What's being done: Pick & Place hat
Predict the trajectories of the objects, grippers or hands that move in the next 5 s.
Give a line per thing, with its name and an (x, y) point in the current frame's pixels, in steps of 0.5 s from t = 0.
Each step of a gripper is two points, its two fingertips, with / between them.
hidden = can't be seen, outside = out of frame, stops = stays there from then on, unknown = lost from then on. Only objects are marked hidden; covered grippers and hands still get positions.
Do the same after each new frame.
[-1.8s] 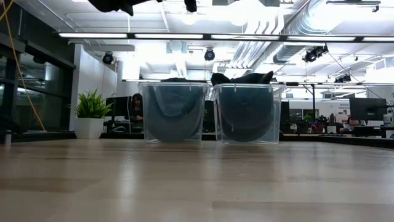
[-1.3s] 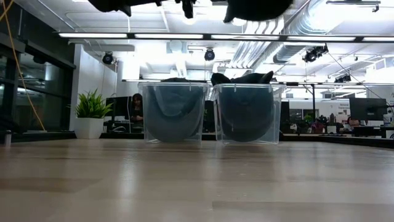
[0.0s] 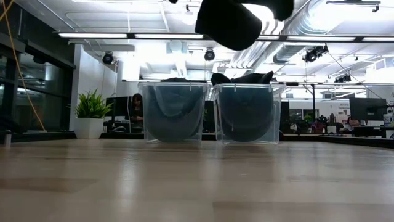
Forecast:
black baseball cap: (241, 14) (234, 14) (230, 17) (231, 23) (233, 27) (240, 25) (237, 27) (219, 36) (224, 37) (235, 26) (239, 20)
robot's right gripper: outside outside outside (223, 2)/outside (235, 2)/outside outside outside outside outside outside (231, 8)/outside

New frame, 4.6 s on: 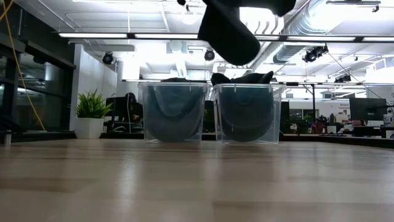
black baseball cap: (238, 23) (239, 20) (238, 21) (238, 22) (238, 23) (238, 18) (238, 10) (241, 11) (237, 11) (233, 10) (230, 10)
robot's right gripper: (232, 1)/outside (234, 10)/(243, 0) (241, 18)/(251, 8) (248, 18)/(250, 15) (249, 17)/(249, 16) (252, 13)/(253, 13) (250, 7)/(250, 7) (252, 13)/(252, 13) (241, 16)/(242, 16) (238, 15)/(238, 15) (238, 14)/(238, 14)

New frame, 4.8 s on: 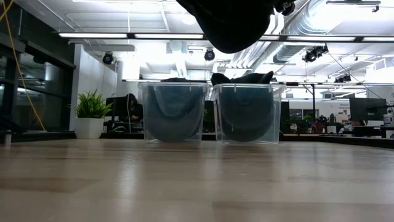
black baseball cap: (230, 10) (229, 11) (223, 16) (211, 27) (207, 27) (201, 27) (201, 30) (206, 30) (211, 31) (217, 29) (224, 21)
robot's left gripper: outside outside (206, 3)/(206, 3) (204, 4)/(204, 4) (204, 3)/(204, 3) (205, 1)/(205, 1) (206, 4)/(206, 4) (206, 5)/(206, 5) (207, 5)/(207, 5) (208, 4)/(208, 4) outside
robot's right gripper: (238, 14)/(238, 14) (238, 14)/(238, 14) (237, 14)/(239, 14) (248, 1)/(252, 6) outside outside outside (214, 17)/(219, 11) (219, 3)/(221, 1) (217, 2)/(217, 2) outside

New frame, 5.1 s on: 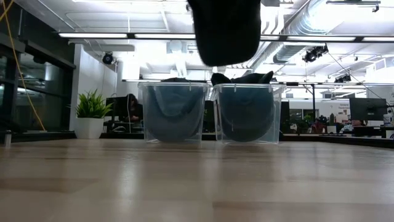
black baseball cap: (225, 19) (245, 16) (252, 28) (249, 43) (245, 55) (244, 67) (245, 81) (246, 94) (247, 100) (249, 107) (249, 107)
robot's right gripper: outside outside (247, 12)/(247, 12) (242, 19)/(242, 19) (237, 31)/(237, 31) (236, 44)/(236, 44) (242, 53)/(242, 53) (238, 74)/(238, 74) (244, 80)/(244, 80) (248, 96)/(248, 96) (244, 82)/(246, 81)

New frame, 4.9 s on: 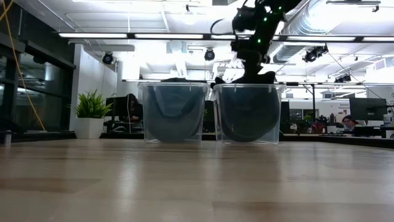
robot's left gripper: outside outside outside (139, 4)/outside (114, 32)/(112, 19) (106, 45)/(102, 31) (107, 64)/(103, 54) (107, 64)/(103, 54) (107, 64)/(103, 55) (107, 63)/(99, 55) (106, 72)/(93, 65)
robot's right gripper: (244, 86)/(245, 86) (244, 61)/(247, 63) (253, 29)/(253, 33) (278, 18)/(277, 24) (278, 26)/(277, 32) (270, 22)/(268, 28) (257, 26)/(256, 32) (275, 32)/(274, 38) (289, 42)/(287, 48) (296, 50)/(293, 55) (299, 63)/(296, 68)

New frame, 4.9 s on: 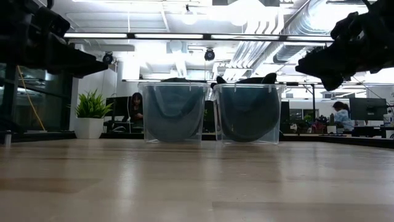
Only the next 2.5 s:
robot's left gripper: (106, 71)/(95, 64) (104, 63)/(87, 53) (103, 72)/(88, 62) stops
robot's right gripper: (299, 63)/(296, 68) (299, 71)/(296, 74) stops

